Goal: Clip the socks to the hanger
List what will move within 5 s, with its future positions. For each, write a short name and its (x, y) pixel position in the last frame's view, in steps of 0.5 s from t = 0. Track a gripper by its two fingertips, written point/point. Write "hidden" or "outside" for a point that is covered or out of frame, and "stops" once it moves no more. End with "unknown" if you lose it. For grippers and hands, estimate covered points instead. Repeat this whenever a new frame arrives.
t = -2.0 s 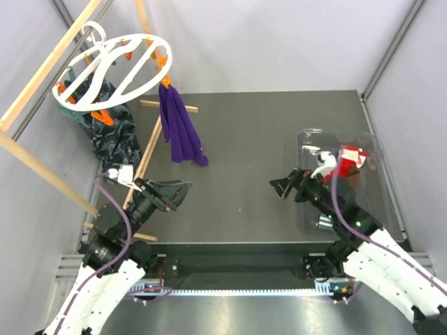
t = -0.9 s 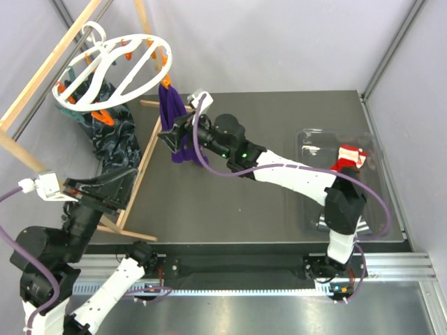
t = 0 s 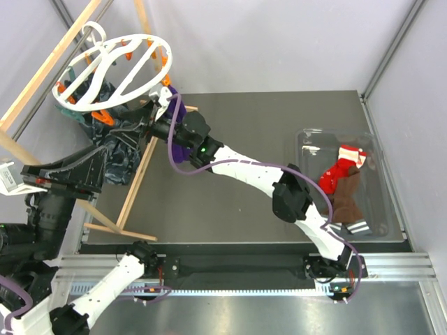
robot's left gripper: (95, 143)/(105, 144) (95, 143)/(105, 144) (99, 140)/(108, 141) (110, 129)/(117, 128) (132, 124)/(143, 118) (135, 119)/(143, 109) (133, 119)/(142, 106) (130, 111)/(140, 99) (137, 109)/(142, 104) (138, 108)/(141, 105) (139, 113)/(142, 110)
robot's right gripper: (111, 133)/(118, 118) (105, 130)/(109, 119) (105, 128)/(107, 123) (110, 130)/(111, 128) (130, 118)/(131, 117) (143, 120)/(144, 118) (148, 117)/(148, 116) (147, 118)/(148, 116) (146, 119)/(147, 118) (166, 130)/(181, 115) (302, 139)/(324, 144)

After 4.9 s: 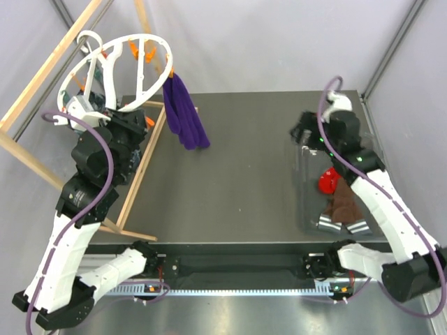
red Santa sock: (342, 166) (342, 166) (342, 166) (342, 166) (342, 166) (332, 155) (327, 163) (325, 166) (324, 163) (317, 156) (233, 155)
robot's left gripper: (138, 113)/(142, 110) (148, 112)/(151, 110) (152, 112)/(155, 110) (152, 112)/(155, 110) (152, 112)/(156, 110) (153, 112)/(156, 110) (154, 112)/(158, 110) (157, 112)/(160, 110) (156, 113)/(160, 110) stops
robot's right gripper: (291, 132)/(314, 135) (340, 163)/(349, 168) (341, 154)/(351, 160) (339, 154)/(348, 158) (344, 155)/(344, 155) (333, 141)/(333, 141) (306, 161)/(313, 162) (305, 159)/(317, 160) (311, 161)/(313, 161) (314, 142)/(314, 142) (221, 147)/(221, 147)

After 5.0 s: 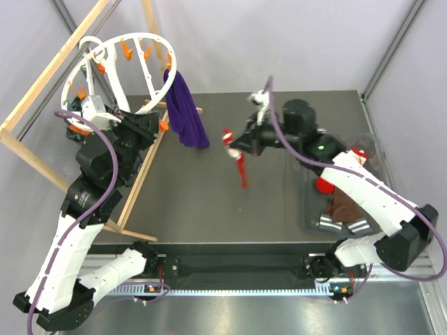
red Santa sock: (236, 155) (185, 162) (173, 167) (172, 162) (171, 161) (171, 159) (173, 150) (179, 140) stops
robot's left gripper: (155, 115)/(158, 112) (152, 117)/(156, 115) (152, 118)/(156, 116) (154, 118)/(158, 116) (153, 119)/(158, 116) (154, 126)/(167, 119) (122, 130)/(136, 123) (115, 139)/(129, 129) (118, 143)/(133, 133) (114, 137)/(128, 128) (121, 129)/(121, 129)
robot's right gripper: (229, 145)/(229, 145) (170, 150)/(170, 150) (166, 149)/(166, 149) (162, 143)/(162, 143) (160, 143)/(160, 143) (159, 138)/(159, 138) (165, 130)/(165, 130) (174, 116)/(174, 116) stops

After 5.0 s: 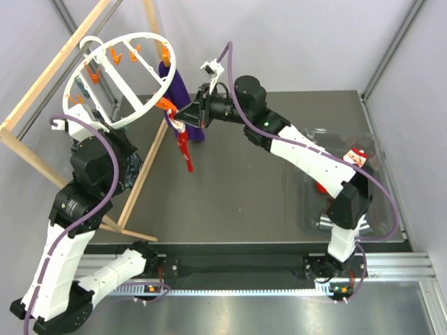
white round clip hanger: (119, 81) (115, 88) (116, 91) (116, 94) (115, 95) (115, 96) (115, 96) (113, 98) (110, 94) (113, 90) (116, 87)
red Santa sock: (181, 140) (176, 120) (176, 126) (170, 133) (156, 131) (156, 135) (157, 132) (152, 136) (160, 142) (169, 148) (167, 144)
robot's left gripper: (122, 129)/(122, 129) (128, 130)/(128, 130) (136, 132)/(136, 132) (137, 134)/(137, 134) (135, 136)/(135, 136) (135, 136)/(135, 136) (135, 137)/(135, 137) (135, 138)/(135, 138) (128, 145)/(141, 135) (129, 142)/(143, 132) (129, 137)/(140, 127)
robot's right gripper: (175, 117)/(175, 116) (183, 111)/(189, 105) (170, 147)/(170, 141) (149, 148)/(147, 141) (142, 137)/(141, 129) (141, 138)/(139, 132) (141, 139)/(139, 133) (139, 142)/(137, 137) (139, 147)/(139, 145) (141, 143)/(142, 141) (142, 142)/(142, 140)

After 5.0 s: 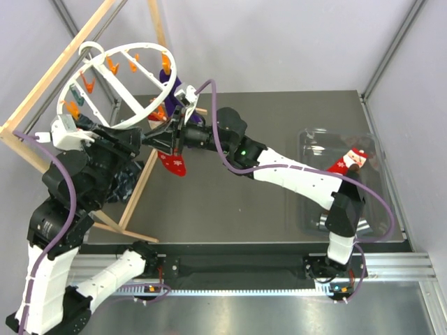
red Santa sock: (167, 144) (170, 139) (168, 144) (172, 141) (174, 142) (173, 141) (175, 140) (175, 140) (176, 140) (177, 139) (178, 138)
red Santa sock: (342, 170) (342, 170) (342, 170) (342, 170) (342, 170) (340, 170) (336, 171) (319, 164) (314, 175) (315, 180) (316, 183)
robot's left gripper: (129, 136)/(140, 126) (128, 132)/(136, 125) (132, 129)/(132, 129) (137, 132)/(137, 132) (142, 131)/(142, 130) (143, 130)/(143, 130) (144, 130)/(144, 130) (145, 130)/(145, 130) (147, 130)/(147, 130) (148, 130)/(148, 130) (151, 129)/(151, 129)
robot's right gripper: (142, 142)/(143, 140) (143, 141)/(144, 139) (147, 154)/(156, 137) (266, 138)/(285, 135) (325, 154)/(338, 162) (337, 159)/(347, 168) (336, 164)/(344, 170) (328, 163)/(328, 163) (313, 172)/(325, 174) (323, 158)/(336, 162) (317, 170)/(325, 172)

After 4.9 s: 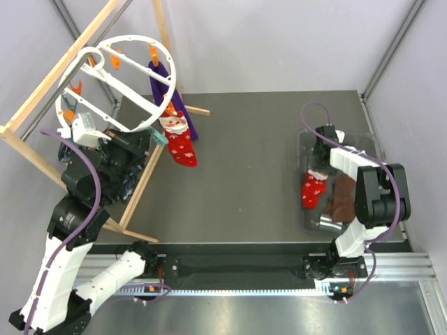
red Santa sock: (178, 138) (179, 136) (179, 137) (179, 137) (179, 137) (179, 137) (181, 137) (181, 138) (181, 138) (180, 139) (171, 145)
red Santa sock: (316, 183) (313, 176) (301, 153) (253, 157) (200, 163) (191, 165) (186, 169) (182, 166) (178, 163) (179, 161) (177, 153)
robot's left gripper: (151, 129)/(151, 129) (151, 129)/(151, 129) (151, 129)/(151, 129) (151, 129)/(151, 129) (151, 129)/(152, 128) (152, 129)/(153, 129) (153, 129)/(153, 129) (154, 129)/(154, 129) (154, 129)/(154, 129) (149, 137)/(161, 131) (136, 143)/(148, 138)
robot's right gripper: (316, 169)/(327, 173) (323, 166)/(323, 166) (312, 143)/(312, 143) (243, 141)/(243, 141) (195, 154)/(195, 154) (183, 154)/(183, 154) (181, 154)/(181, 154) (177, 151)/(177, 151) (173, 150)/(173, 150) (172, 148)/(172, 148) (173, 138)/(173, 138)

